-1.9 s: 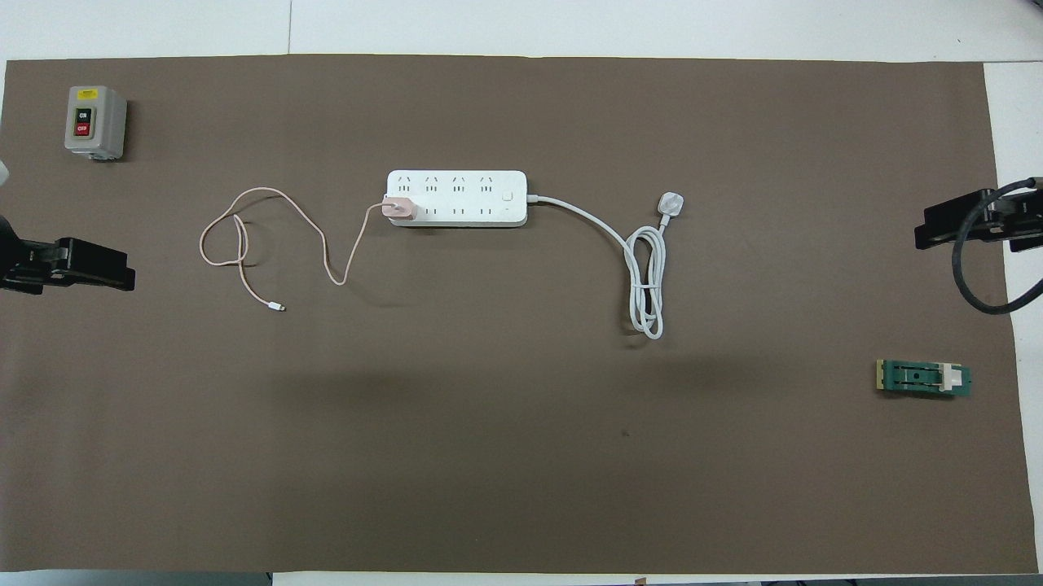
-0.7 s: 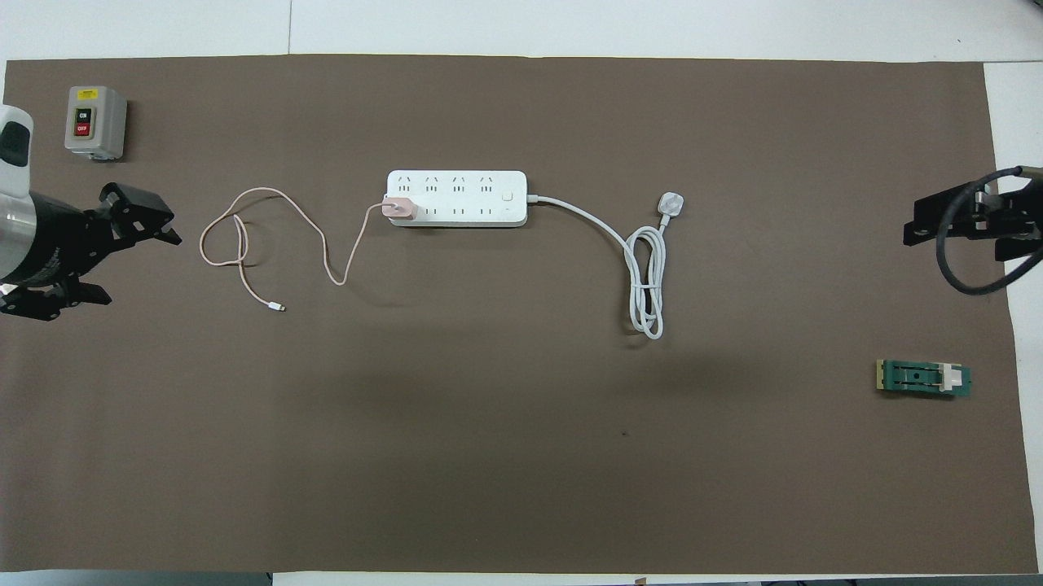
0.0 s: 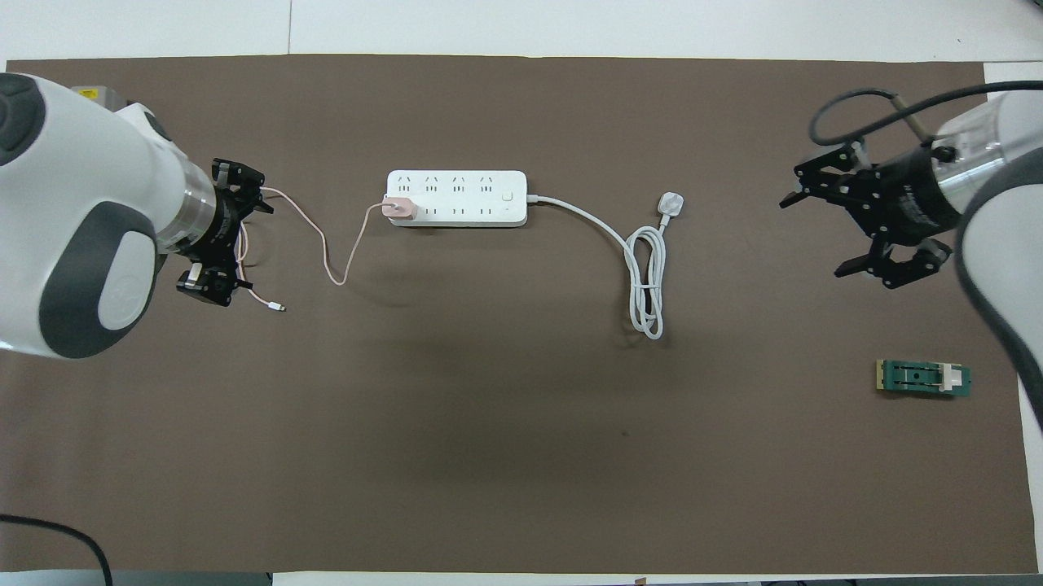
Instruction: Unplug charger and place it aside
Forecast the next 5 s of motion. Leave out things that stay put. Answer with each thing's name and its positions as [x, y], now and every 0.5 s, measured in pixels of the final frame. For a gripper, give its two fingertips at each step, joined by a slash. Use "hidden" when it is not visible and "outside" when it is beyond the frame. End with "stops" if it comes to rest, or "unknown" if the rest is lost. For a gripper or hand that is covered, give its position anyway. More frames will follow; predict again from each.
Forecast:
robot's left gripper: [285, 201]/[273, 268] [355, 172]/[350, 232] [368, 159]/[363, 220] [394, 177]/[389, 237] [401, 179]/[399, 238] [397, 180]/[394, 238] [400, 185]/[398, 239] [399, 198]/[397, 224] stops
robot's right gripper: [788, 261]/[745, 194] [658, 233]/[645, 163] [576, 215]/[576, 153] [548, 233]/[541, 174] [533, 250]/[515, 194] [530, 235]/[520, 181] [519, 219]/[515, 164] [513, 215]/[509, 160] [507, 219]/[503, 164] [499, 228]/[494, 173] [496, 229]/[491, 174]

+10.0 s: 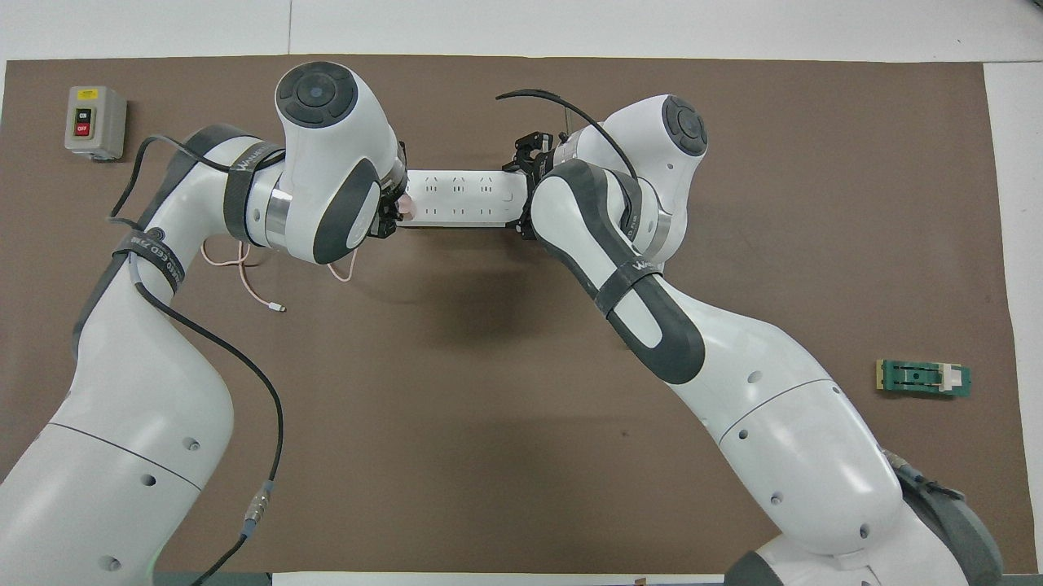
pink charger with cable: [398, 205] [374, 214] [349, 228] [303, 254] [251, 295] [233, 321] [241, 325] [229, 317] stops
robot's left gripper: [399, 197]/[396, 216] [359, 208]/[355, 228] [356, 214]/[348, 233] [314, 247]/[294, 257] [254, 292]/[234, 297] [243, 314]/[225, 318] [244, 319]/[213, 322] [209, 313]/[159, 318] [85, 290]/[14, 307] [30, 290]/outside [82, 280]/outside
robot's right gripper: [511, 222]/[507, 171] [511, 222]/[508, 171] [513, 221]/[508, 166] [525, 208]/[518, 150] [638, 211]/[607, 152] [829, 212]/[767, 165] [936, 216]/[858, 188] [1020, 235]/[931, 213] [1028, 243]/[940, 221] [1036, 244]/[946, 221] outside/[954, 232]

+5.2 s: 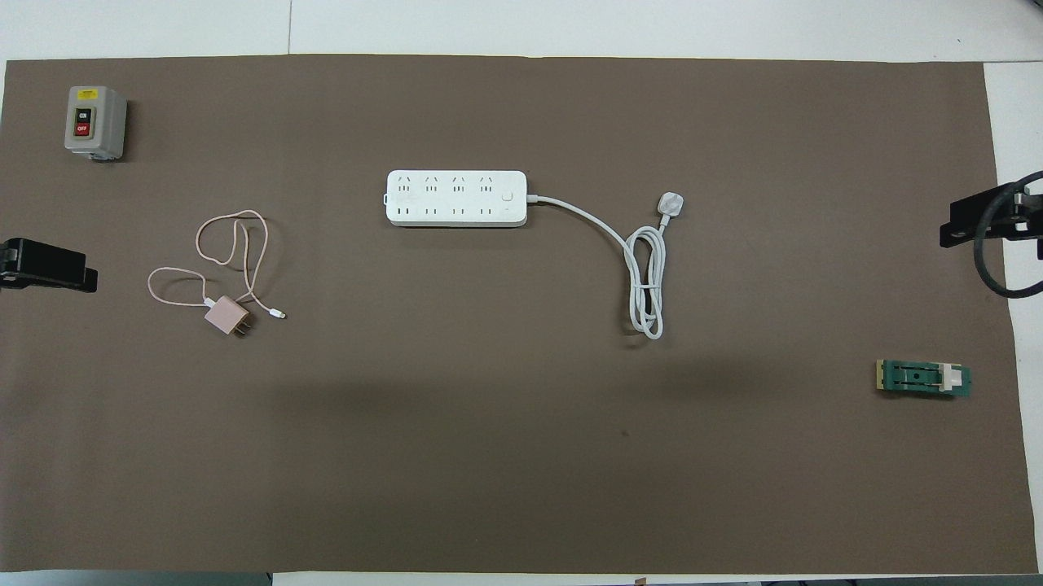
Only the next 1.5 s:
robot's left gripper: [87, 281]/outside [103, 295]/[13, 298] [120, 299]/[32, 301] [131, 299]/[43, 299]

